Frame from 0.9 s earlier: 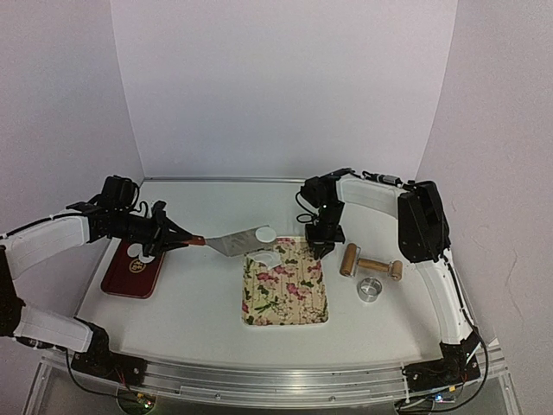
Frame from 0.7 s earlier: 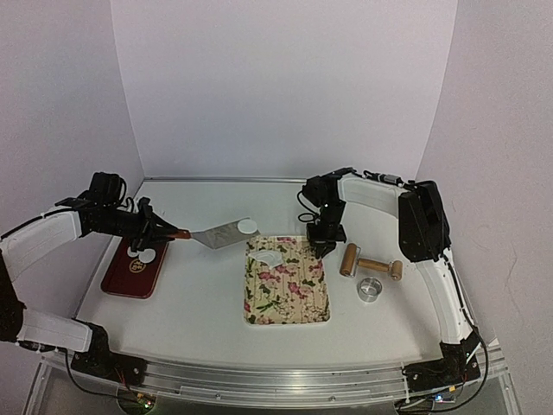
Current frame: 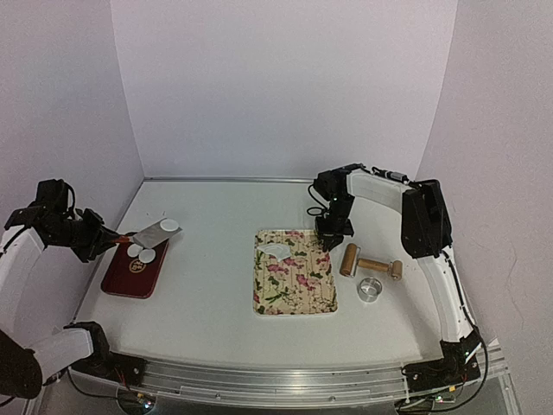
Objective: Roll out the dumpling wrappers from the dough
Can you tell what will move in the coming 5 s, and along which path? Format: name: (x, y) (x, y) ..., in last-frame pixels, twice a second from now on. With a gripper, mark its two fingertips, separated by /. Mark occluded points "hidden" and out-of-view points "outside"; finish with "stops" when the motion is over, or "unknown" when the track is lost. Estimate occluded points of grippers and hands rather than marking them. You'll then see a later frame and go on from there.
metal spatula with wooden handle: (143, 236) (114, 250) (100, 260) (101, 259) (101, 256) (86, 236) (90, 218) (140, 192) (180, 208) (208, 229) (218, 232)
round white dough wrapper: (169, 225) (137, 239) (124, 257) stops
left gripper: (120, 235)/(115, 245) (97, 247)/(91, 256) (84, 250)/(78, 259) (84, 247)/(78, 254) (84, 243)/(77, 250) (72, 224)/(65, 232) (74, 208)/(68, 216) (116, 189)/(110, 198) (154, 204)/(149, 212) (183, 222)/(177, 229) (191, 224)/(182, 234)
right gripper: (323, 249)/(327, 251) (327, 246)/(331, 248) (327, 246)/(331, 248) (327, 246)/(331, 248) (327, 246)/(331, 248) (327, 246)/(331, 248) (327, 246)/(335, 248) (329, 232)/(350, 235) (343, 215)/(369, 220) (360, 208)/(387, 216) (364, 213)/(393, 220)

